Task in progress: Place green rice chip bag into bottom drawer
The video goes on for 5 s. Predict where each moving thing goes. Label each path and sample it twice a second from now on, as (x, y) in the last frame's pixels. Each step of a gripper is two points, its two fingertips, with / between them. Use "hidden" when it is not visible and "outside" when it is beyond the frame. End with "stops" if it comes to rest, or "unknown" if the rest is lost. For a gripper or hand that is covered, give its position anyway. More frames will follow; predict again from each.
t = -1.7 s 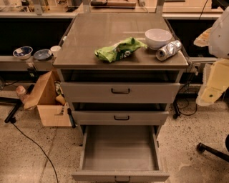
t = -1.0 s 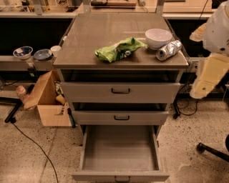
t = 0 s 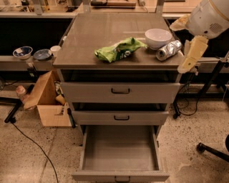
green rice chip bag: (120, 50) (120, 50) (120, 50) (120, 50) (120, 50) (120, 50) (120, 50) (119, 50) (117, 52) (115, 53) (115, 53)
robot gripper: (180, 71)/(171, 28) (175, 65)/(165, 23) (168, 63)/(159, 22) (157, 62)/(150, 22) (145, 61)/(140, 24) (136, 63)/(131, 28) (130, 66)/(126, 32) (127, 67)/(123, 36) (125, 62)/(122, 41) (123, 58)/(121, 45) (122, 57)/(120, 45)

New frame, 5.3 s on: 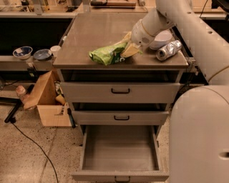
green rice chip bag: (114, 53) (117, 55) (126, 59) (133, 66) (133, 77) (133, 87) (133, 96) (132, 102) (131, 107) (130, 111) (127, 120)
robot gripper: (121, 56)/(120, 45) (124, 57)/(123, 46) (134, 61)/(132, 49) (141, 66)/(140, 55) (140, 77)/(140, 66) (140, 87)/(140, 76) (139, 95)/(139, 85) (138, 102)/(138, 92) (136, 106)/(136, 97) (135, 110)/(135, 102) (132, 119)/(132, 111)

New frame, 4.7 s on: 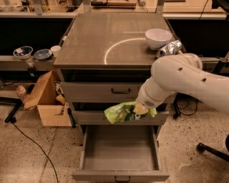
green rice chip bag: (129, 112) (126, 123) (123, 135) (121, 144) (120, 147) (121, 149) (121, 149) (122, 149) (122, 153) stops
robot gripper: (134, 112)/(134, 103) (131, 123)/(131, 115) (128, 135)/(128, 127) (126, 143)/(126, 136) (125, 147)/(126, 140) (125, 149)/(126, 142) (126, 148)/(126, 141) (126, 149)/(126, 142) (125, 153)/(126, 146) (125, 155)/(126, 149) (126, 154)/(126, 148)

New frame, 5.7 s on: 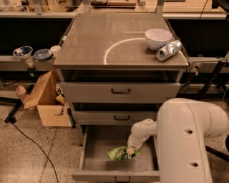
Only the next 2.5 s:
green rice chip bag: (123, 153) (123, 155) (123, 155) (124, 156) (126, 159) (127, 161)
robot gripper: (127, 153)/(127, 147) (127, 154)/(127, 149) (127, 155)/(127, 149) (127, 157)/(127, 149) (126, 161)/(128, 148) (125, 164)/(128, 147)

